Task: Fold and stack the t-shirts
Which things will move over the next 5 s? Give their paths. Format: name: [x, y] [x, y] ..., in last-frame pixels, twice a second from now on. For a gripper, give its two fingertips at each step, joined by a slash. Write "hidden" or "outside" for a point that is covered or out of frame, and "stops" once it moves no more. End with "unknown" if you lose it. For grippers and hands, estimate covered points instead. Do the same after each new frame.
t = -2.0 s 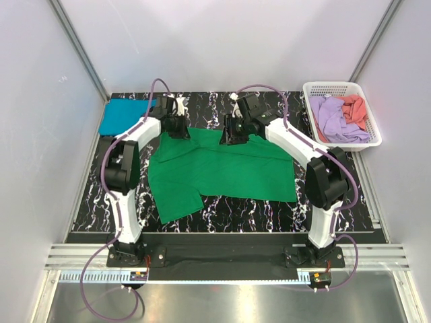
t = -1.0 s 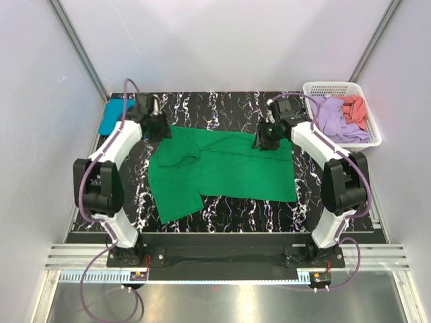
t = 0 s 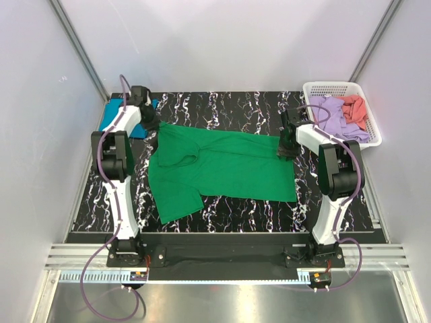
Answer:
robot's left gripper: [158, 129]/[159, 129] [156, 115]/[166, 113] [162, 126]/[169, 126] [159, 120]/[159, 120] [154, 121]/[160, 120] [146, 131]/[156, 128] [159, 166]/[168, 163] [162, 166]/[171, 162] [164, 169]/[171, 165] [166, 164]/[166, 164] [161, 168]/[168, 165]
robot's right gripper: [280, 158]/[286, 160] [275, 145]/[282, 146] [276, 141]/[282, 142] [283, 141]/[288, 142] [284, 137]/[289, 138] [281, 134]/[289, 137] [283, 156]/[290, 159] [286, 155]/[292, 158] [287, 156]/[293, 158] [290, 156]/[291, 157] [290, 157]/[290, 157]

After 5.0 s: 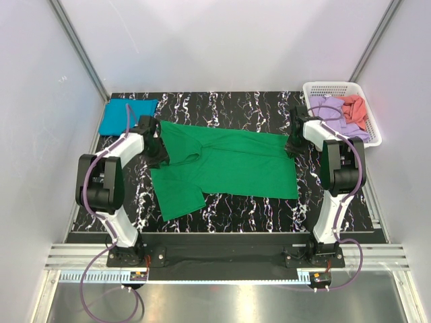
robot's left gripper: [160, 167]/[168, 164] [161, 160]/[168, 157] [161, 162]/[166, 160] [163, 157]/[163, 157] [162, 158]/[162, 158] [162, 157]/[162, 157] [162, 157]/[162, 157] [155, 157]/[155, 157] [155, 164]/[155, 164] [155, 143]/[162, 140] [167, 132]/[173, 130]
robot's right gripper: [290, 157]/[290, 157] [290, 157]/[290, 157] [290, 156]/[290, 156] [290, 155]/[290, 155] [290, 154]/[291, 155] [289, 154]/[290, 154] [290, 154]/[290, 154] [293, 153]/[293, 153] [293, 154]/[293, 154] [289, 153]/[292, 154] [287, 146]/[290, 147]

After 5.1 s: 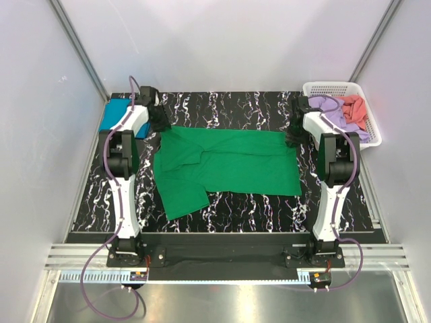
green t-shirt: [219, 165] [221, 166] [221, 166] [221, 166] [221, 166] [221, 166] [222, 165] [223, 163] [223, 163] [223, 162] [225, 157]
robot's left gripper: [165, 131]/[171, 128] [159, 129]/[166, 125] [148, 183]/[162, 177] [162, 213]/[173, 204] [166, 220]/[172, 213] [170, 222]/[174, 218] [166, 215]/[166, 215] [167, 202]/[167, 202] [165, 199]/[165, 199] [164, 195]/[164, 195] [167, 168]/[167, 168]
robot's right gripper: [289, 145]/[292, 147] [294, 145]/[298, 146] [293, 157]/[301, 161] [289, 183]/[299, 191] [290, 181]/[298, 187] [292, 180]/[300, 187] [293, 179]/[302, 187] [295, 187]/[303, 196] [299, 193]/[304, 199] [301, 195]/[301, 195] [303, 179]/[303, 179]

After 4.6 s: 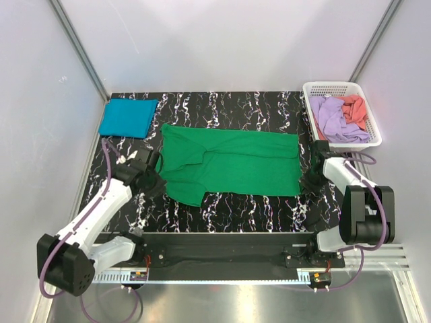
green t-shirt: [224, 162] [226, 155] [227, 151] stops
robot's left gripper: [164, 191]/[164, 191] [165, 160]/[165, 160] [165, 139]/[165, 139] [170, 137]/[170, 137] [169, 135]/[169, 135] [170, 138]/[170, 138] [156, 126]/[169, 118] [156, 173]/[167, 167] [149, 177]/[160, 171] [157, 144]/[167, 137] [190, 157]/[196, 151]
robot's right gripper: [302, 192]/[302, 192] [302, 172]/[302, 172] [300, 157]/[300, 157] [300, 158]/[300, 158] [302, 163]/[302, 163] [302, 160]/[303, 160] [298, 155]/[305, 159] [295, 165]/[299, 167] [297, 168]/[301, 171] [293, 162]/[299, 165] [292, 155]/[298, 158]

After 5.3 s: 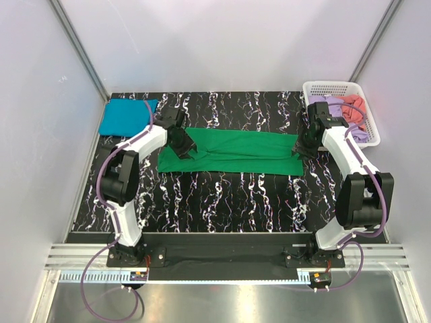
green t-shirt: [228, 151] [228, 151] [228, 151] [228, 151] [228, 151] [228, 151] [227, 150] [224, 147] [225, 141] stops
robot's left gripper: [191, 157]/[196, 152] [193, 157]/[194, 157] [195, 142]/[195, 142] [193, 132]/[200, 129] [164, 158]/[173, 154] [152, 169]/[163, 163] [160, 177]/[168, 172] [157, 155]/[158, 154] [160, 127]/[168, 123] [159, 127]/[170, 122] [172, 137]/[180, 133]
robot's right gripper: [292, 155]/[297, 158] [292, 153]/[298, 157] [292, 152]/[298, 155] [294, 148]/[300, 151] [288, 158]/[294, 161] [284, 166]/[290, 169] [283, 161]/[289, 164] [277, 138]/[283, 140] [276, 132]/[282, 134] [280, 141]/[286, 143] [281, 144]/[288, 146]

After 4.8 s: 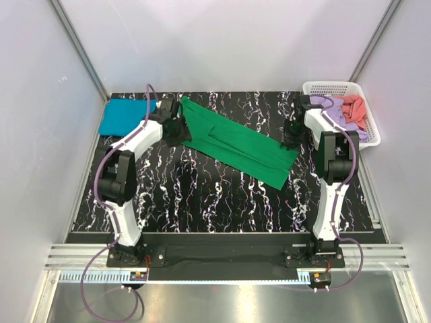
green t-shirt: [225, 141] [225, 141] [225, 138] [224, 137] [224, 137] [224, 137] [224, 137] [224, 137] [224, 137] [222, 140] [217, 150]
robot's left gripper: [179, 144]/[189, 140] [167, 136]/[174, 132] [167, 121]/[175, 116] [163, 131]/[173, 124] [222, 172]/[232, 167] [257, 194]/[266, 188] [257, 190]/[263, 185] [256, 190]/[262, 185] [259, 189]/[259, 188] [248, 197]/[248, 197] [231, 205]/[231, 205]
robot's right gripper: [280, 147]/[287, 149] [281, 134]/[288, 136] [283, 148]/[289, 151] [283, 145]/[289, 148] [282, 151]/[288, 153] [300, 147]/[307, 150] [303, 152]/[309, 155] [303, 152]/[309, 156] [304, 151]/[310, 155] [290, 161]/[297, 166] [279, 174]/[286, 179]

